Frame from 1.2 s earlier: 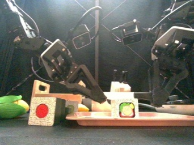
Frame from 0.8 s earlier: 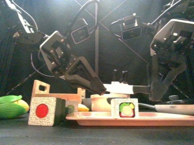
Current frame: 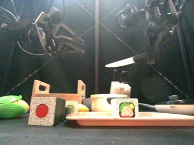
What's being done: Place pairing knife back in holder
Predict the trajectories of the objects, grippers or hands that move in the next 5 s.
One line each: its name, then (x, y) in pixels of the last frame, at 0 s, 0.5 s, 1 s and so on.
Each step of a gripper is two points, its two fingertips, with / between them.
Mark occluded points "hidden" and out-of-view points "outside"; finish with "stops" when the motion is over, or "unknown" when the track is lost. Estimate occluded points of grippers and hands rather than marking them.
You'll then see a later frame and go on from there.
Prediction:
paring knife with black handle: (129, 61) (131, 57) (132, 61) (134, 71) (135, 71) (134, 72) (134, 72) (134, 73) (134, 73) (133, 74) (131, 76)
left gripper: (83, 42)/(84, 52) (71, 36)/(71, 45) (63, 33)/(64, 43) (62, 35)/(63, 45) (62, 35)/(63, 45) (61, 36)/(63, 46) stops
right gripper: (152, 64)/(148, 62) (149, 50)/(145, 49) (144, 52)/(140, 51) (143, 62)/(140, 61) (144, 63)/(140, 62) (143, 64)/(140, 63) (143, 64)/(139, 62) (143, 64)/(139, 62) (143, 64)/(139, 63) (142, 65)/(138, 64) (139, 67)/(135, 66)

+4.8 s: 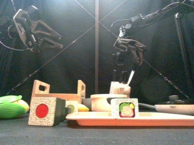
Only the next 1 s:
paring knife with black handle: (132, 74) (129, 78) (126, 85)
right gripper: (141, 65)/(137, 64) (137, 69)/(133, 68) (136, 72)/(128, 71)

